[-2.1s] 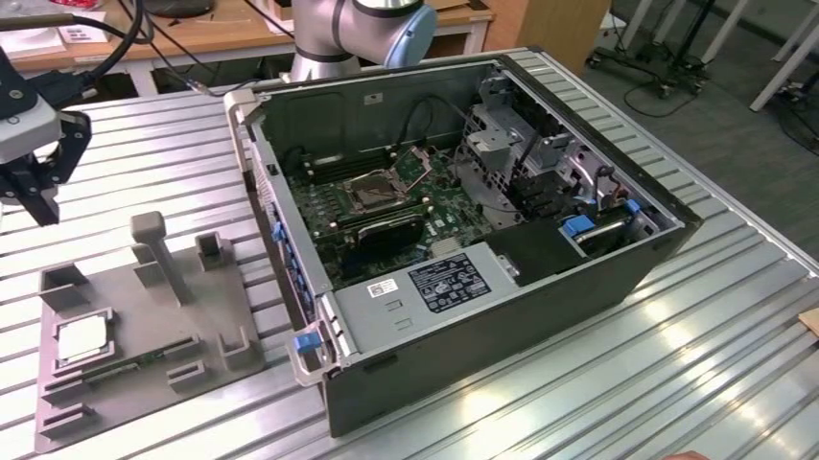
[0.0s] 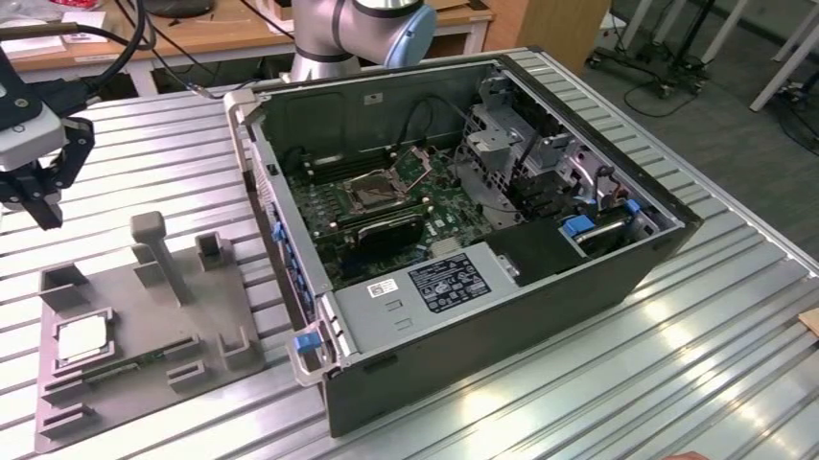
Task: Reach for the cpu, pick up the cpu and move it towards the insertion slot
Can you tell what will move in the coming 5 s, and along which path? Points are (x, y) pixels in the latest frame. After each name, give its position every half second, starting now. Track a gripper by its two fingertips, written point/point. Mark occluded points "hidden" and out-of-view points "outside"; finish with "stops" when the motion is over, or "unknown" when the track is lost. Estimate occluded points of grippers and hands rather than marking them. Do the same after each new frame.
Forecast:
robot gripper: (47, 229)/(58, 226) (49, 230)/(59, 227) (50, 231)/(60, 228) (51, 233)/(60, 229) (52, 234)/(61, 230) (54, 236)/(63, 232) (55, 237)/(64, 234) (56, 239)/(66, 235) stops

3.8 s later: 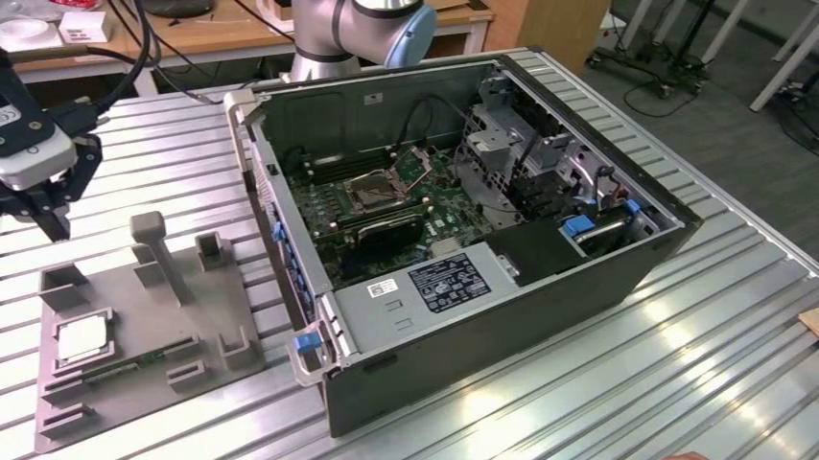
robot gripper: (56, 240)/(67, 236) (57, 242)/(67, 238) (58, 243)/(68, 239) (59, 245)/(69, 241) (59, 248)/(70, 244) (60, 251)/(70, 248) (60, 254)/(70, 251) (55, 257)/(65, 253) (49, 259)/(59, 255) stops

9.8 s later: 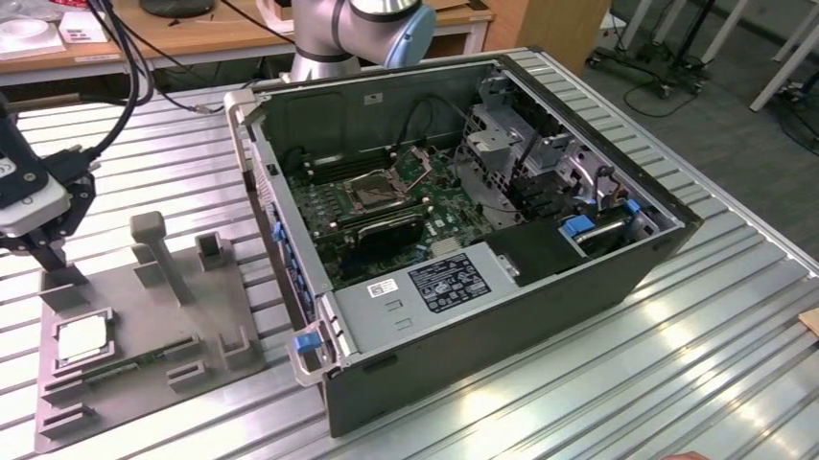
robot gripper: (52, 272)/(63, 268) (53, 275)/(63, 271) (54, 278)/(64, 274) (54, 281)/(65, 277) (55, 284)/(65, 280) stops

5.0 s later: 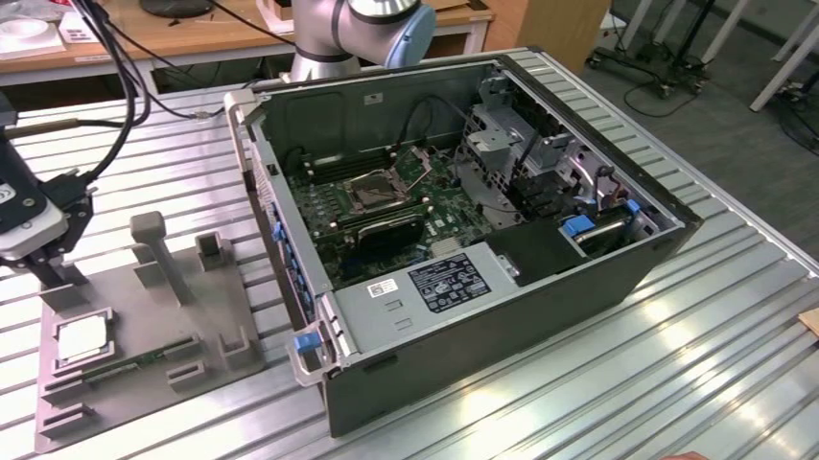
robot gripper: (51, 289)/(61, 285) (49, 291)/(59, 287) (46, 293)/(56, 289) (43, 295)/(54, 291) (43, 295)/(54, 291) (43, 295)/(54, 291) (43, 295)/(54, 291) (45, 302)/(55, 298) (48, 310)/(58, 306) (52, 317)/(63, 314) (59, 325)/(69, 321)

